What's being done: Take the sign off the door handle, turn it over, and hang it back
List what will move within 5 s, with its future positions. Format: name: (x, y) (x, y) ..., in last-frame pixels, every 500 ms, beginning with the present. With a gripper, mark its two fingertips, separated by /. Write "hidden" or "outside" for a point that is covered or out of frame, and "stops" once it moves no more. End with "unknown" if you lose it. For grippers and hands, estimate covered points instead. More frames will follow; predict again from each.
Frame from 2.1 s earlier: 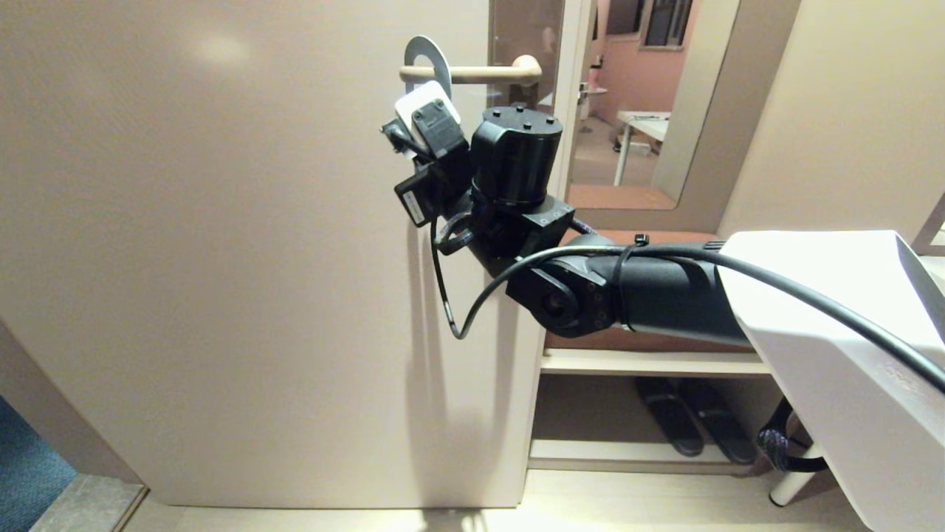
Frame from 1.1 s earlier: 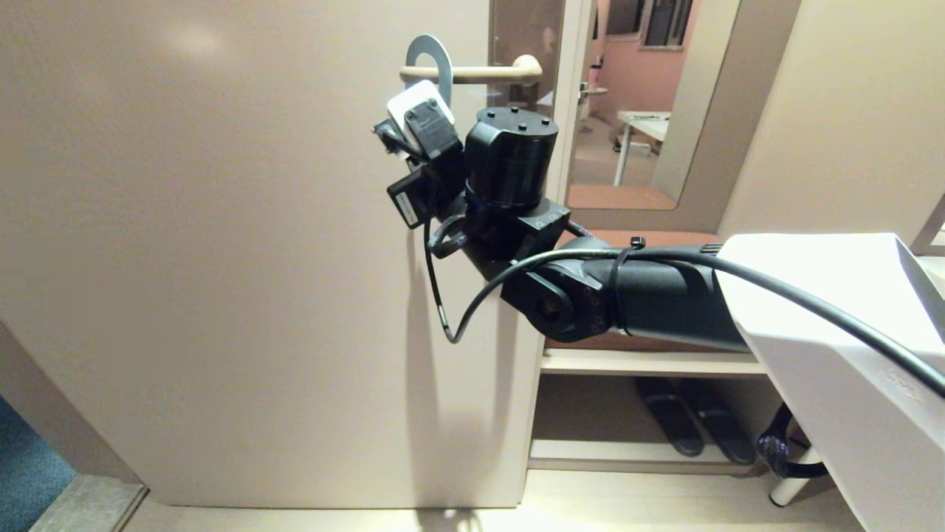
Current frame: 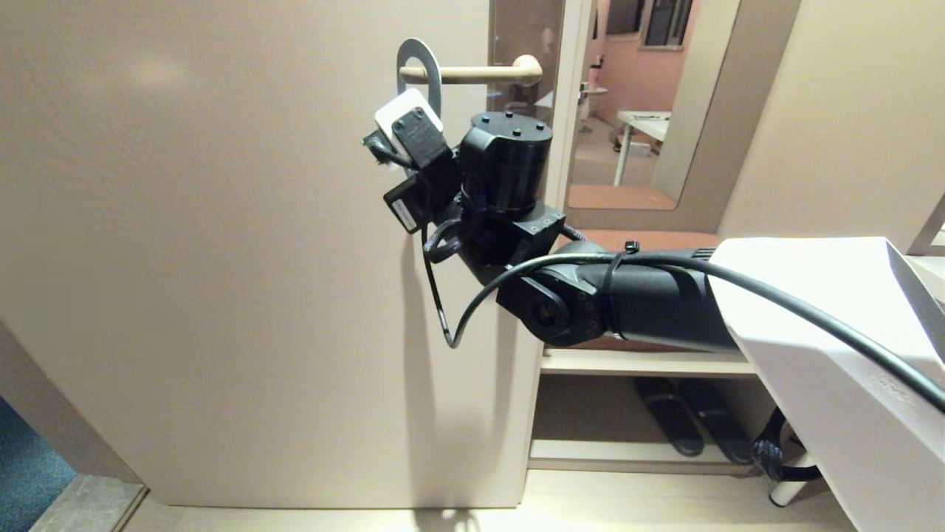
robot's right gripper: (403, 150)/(411, 145) (395, 151)/(403, 146) (391, 143)/(399, 138) (388, 149)/(396, 144) (387, 156)/(395, 151) (393, 145)/(401, 140) (394, 137)/(402, 132) (390, 139)/(398, 133) (391, 144)/(399, 138) (393, 148)/(400, 143) (383, 152)/(391, 147)

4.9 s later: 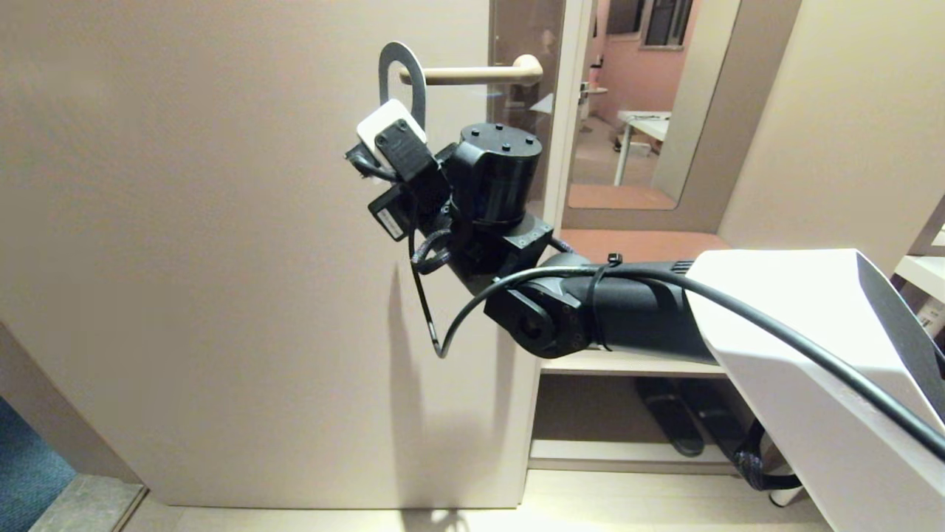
blue do-not-disturb sign: (406, 121) (405, 116) (414, 102) (423, 88) (476, 90) (539, 96) (651, 89) (768, 95) (880, 130) (943, 304) (943, 473)
robot's right gripper: (385, 154)/(392, 148) (382, 147)/(390, 142) (382, 125)/(390, 119) (388, 125)/(397, 119) (411, 137)/(420, 131) (492, 140)/(501, 133) (592, 130)/(601, 123) (691, 138)/(700, 132) (804, 161)/(815, 156) (894, 309)/(907, 305) outside

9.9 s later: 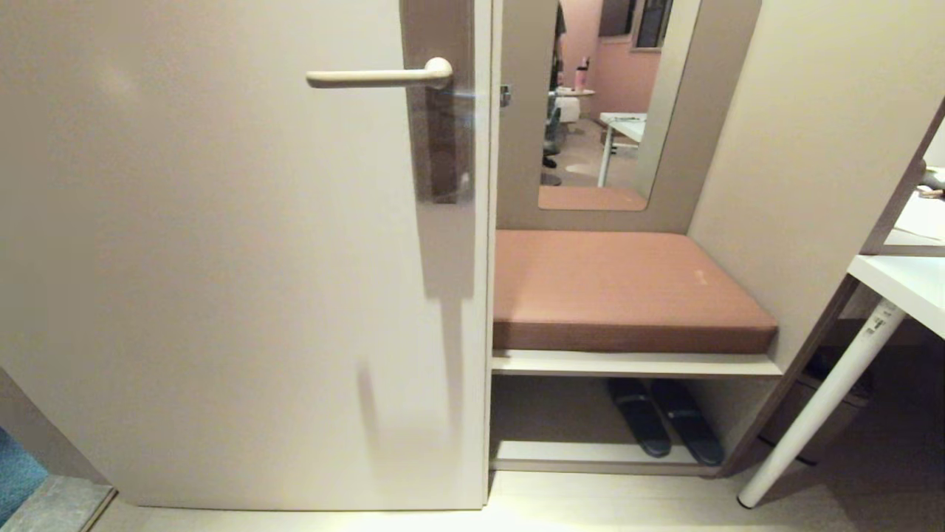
blue do-not-disturb sign: hidden hidden hidden hidden hidden hidden hidden hidden (943, 281) (939, 252) (870, 229)
robot's left gripper: outside outside outside outside outside outside outside outside (59, 432)/(60, 433) (138, 368)/(139, 369) (248, 322)/(248, 323)
robot's right gripper: outside outside outside outside outside outside outside outside (930, 316)/(933, 307) (888, 283)/(888, 274) (796, 289)/(794, 278)

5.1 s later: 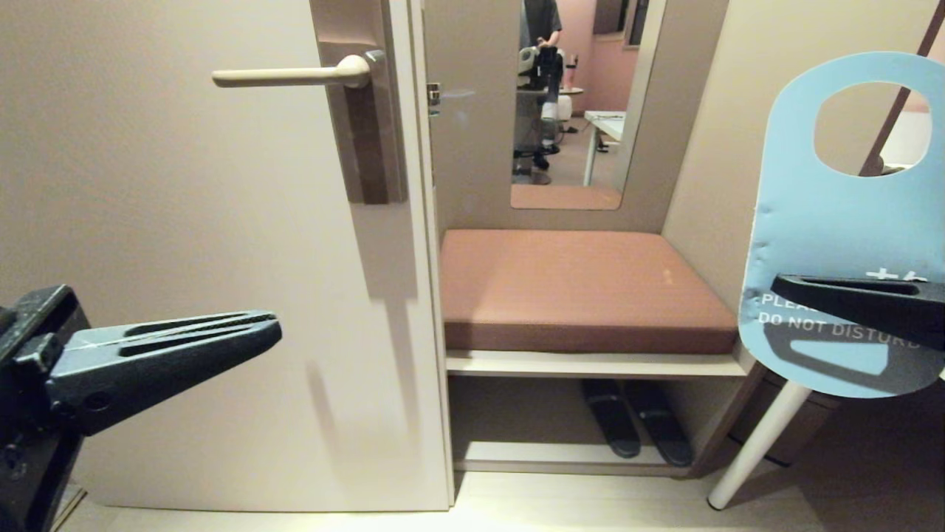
blue do-not-disturb sign: (848, 225) (752, 210) (678, 227) (669, 235) (672, 243) (661, 259) (644, 284) (637, 302) (629, 312) (620, 322) (612, 333)
robot's left gripper: (275, 327)/(276, 328) (347, 288)/(348, 289) (433, 299)/(434, 300) (453, 326)/(457, 330) (449, 319)/(495, 386) (451, 305)/(517, 392) (468, 281)/(549, 365) (503, 298)/(606, 403) (542, 268)/(675, 358) (580, 300)/(745, 419) (606, 322)/(795, 472)
robot's right gripper: (773, 275)/(771, 265) (667, 258)/(667, 249) (610, 272)/(611, 264) (607, 278)/(608, 270) (609, 296)/(610, 287) (599, 307)/(599, 296) (574, 354)/(573, 339) (570, 377)/(568, 360) (561, 391)/(560, 373) (550, 405)/(549, 386) (547, 409)/(545, 390)

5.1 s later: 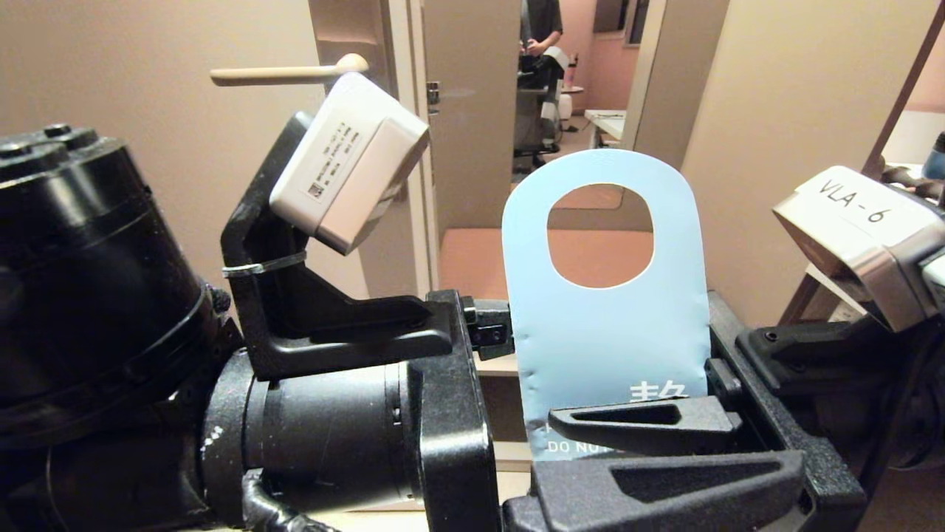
blue do-not-disturb sign: (610, 335) (602, 349) (603, 349) (609, 348) (627, 348) (595, 338) (529, 320) (490, 309) (461, 300) (437, 304) (418, 315)
robot's left gripper: (607, 323)/(795, 473) (615, 309)/(811, 453) (655, 342)/(731, 392) (706, 378)/(712, 382) (710, 381)/(716, 386) (702, 375)/(708, 379) (602, 337)/(606, 340) (526, 273)/(528, 275) (512, 287)/(514, 289) (501, 295)/(504, 297) (482, 305)/(484, 307)
robot's right gripper: (544, 416)/(543, 396) (537, 433)/(536, 412) (537, 431)/(536, 410) (537, 421)/(536, 401) (537, 451)/(536, 371) (543, 485)/(540, 342) (590, 466)/(580, 313) (650, 450)/(636, 308) (660, 456)/(645, 316) (660, 354)/(660, 348) (765, 320)/(766, 319)

